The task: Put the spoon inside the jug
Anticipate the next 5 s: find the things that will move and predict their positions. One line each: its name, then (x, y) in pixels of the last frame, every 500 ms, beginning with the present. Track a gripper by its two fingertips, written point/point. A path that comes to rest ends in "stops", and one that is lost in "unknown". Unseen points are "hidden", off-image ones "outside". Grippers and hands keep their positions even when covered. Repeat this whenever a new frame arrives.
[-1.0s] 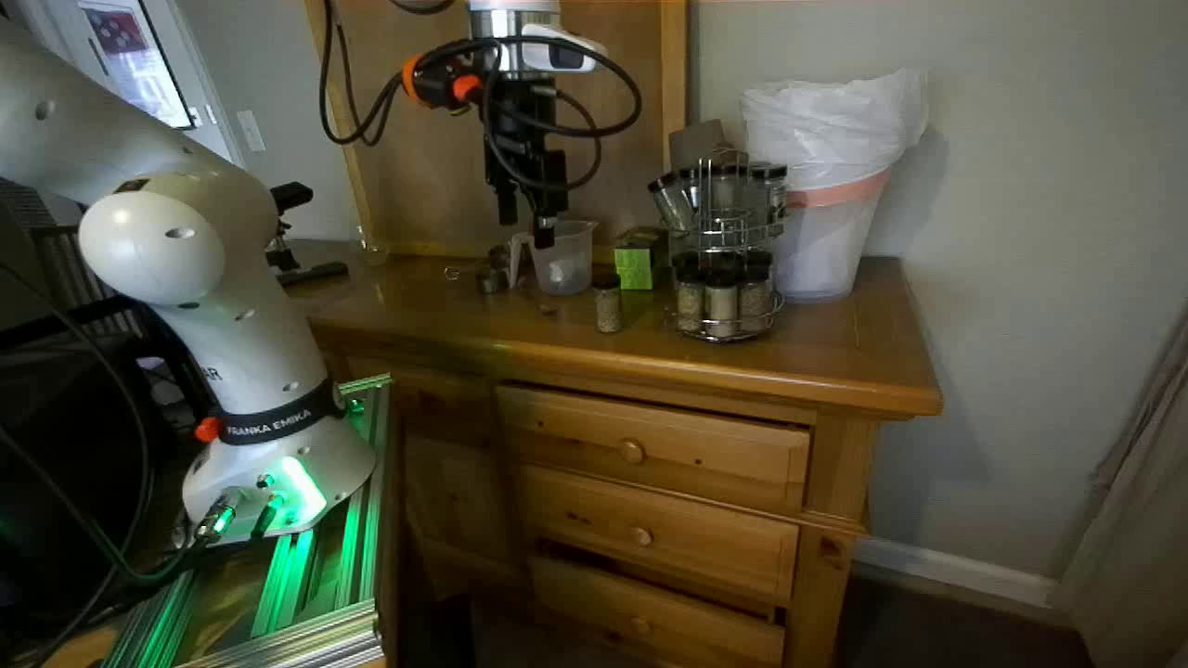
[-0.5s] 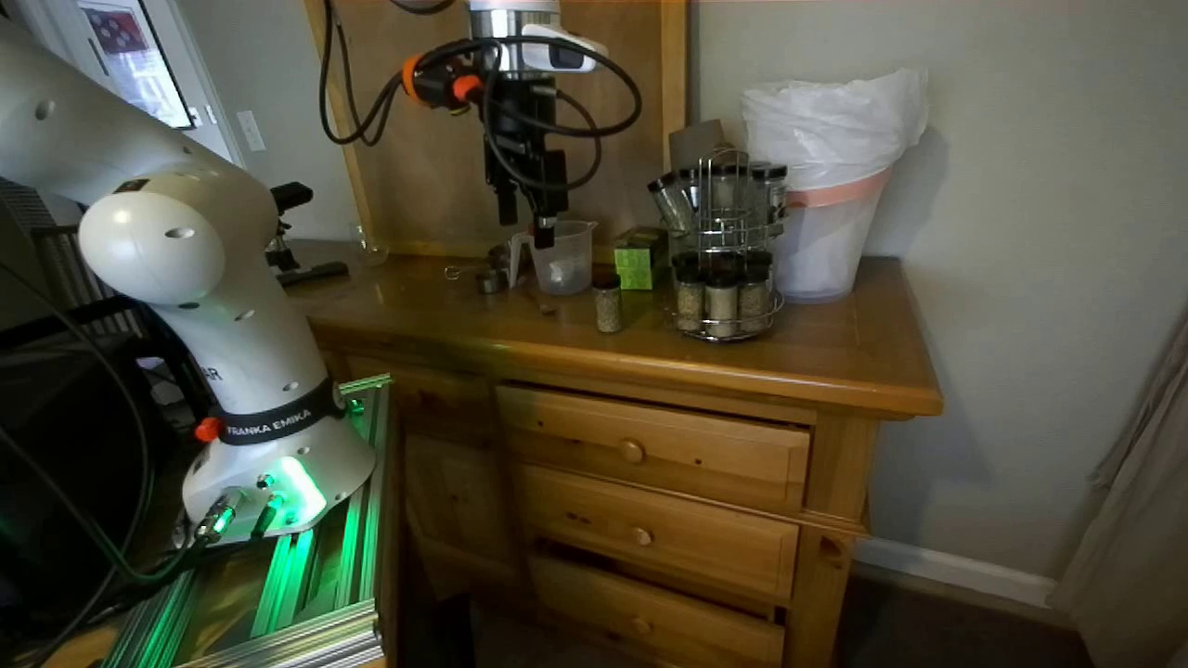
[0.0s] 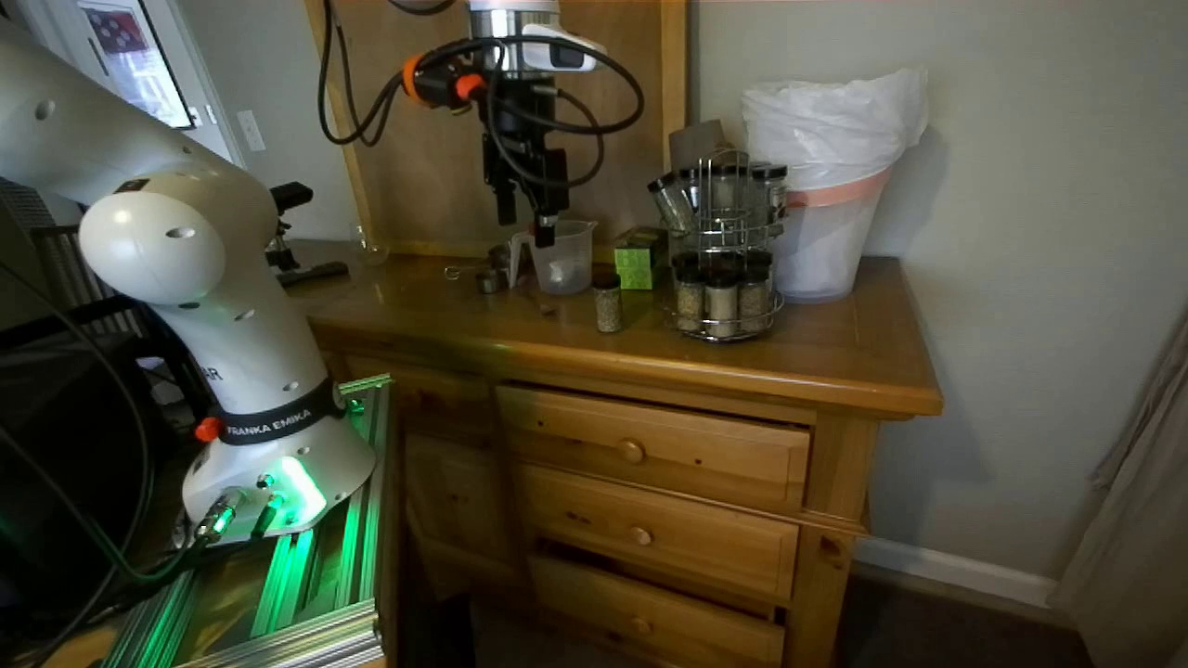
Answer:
gripper: (545, 246)/(511, 227) (541, 225)/(494, 216) (539, 225)/(492, 216) (530, 207)/(476, 204) (538, 197)/(486, 207) (536, 204)/(484, 214) (538, 231)/(491, 246) (539, 251)/(492, 264) (543, 288)/(499, 301) (550, 284)/(512, 299) (554, 298)/(520, 310)

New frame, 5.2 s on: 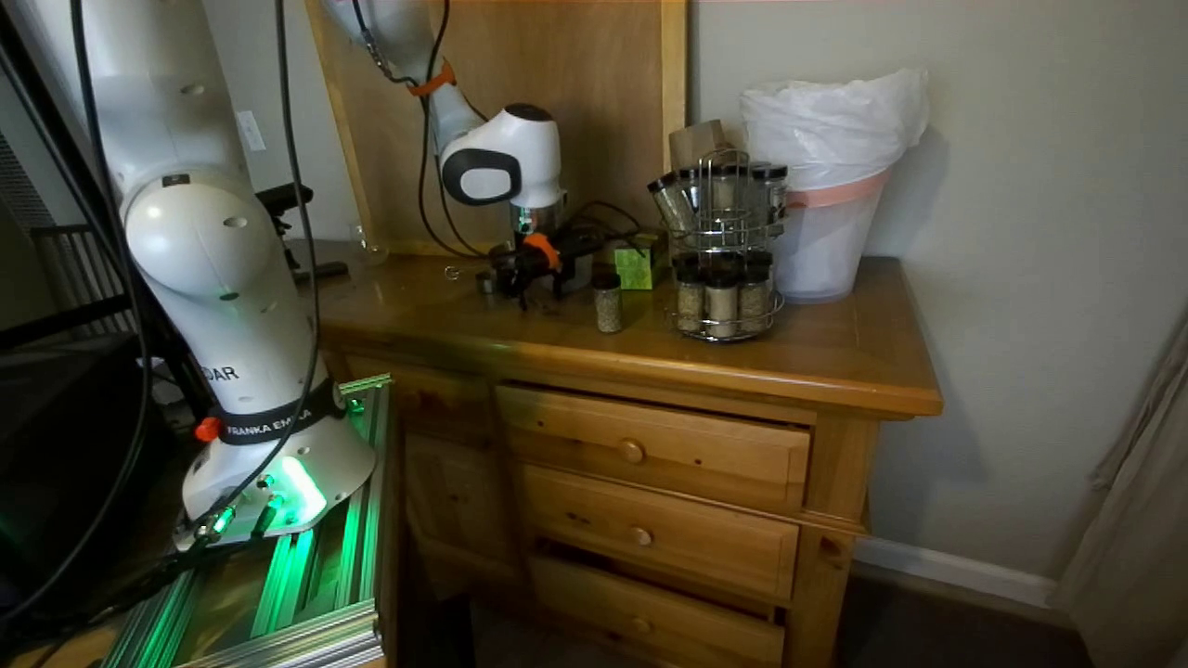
small metal measuring spoon: (546, 306) (546, 306) (525, 305) (479, 297) (455, 280) (469, 250) (495, 225) (497, 223) (521, 197) (545, 176) (551, 204)
gripper: (556, 300)/(524, 310) (554, 301)/(543, 304) (523, 307)/(520, 307) (476, 295)/(473, 296) (450, 284)/(448, 284) (463, 250)/(461, 251) (489, 220)/(486, 221) (489, 221)/(486, 222) (510, 182)/(507, 183) (542, 153)/(539, 155) (548, 185)/(544, 186)

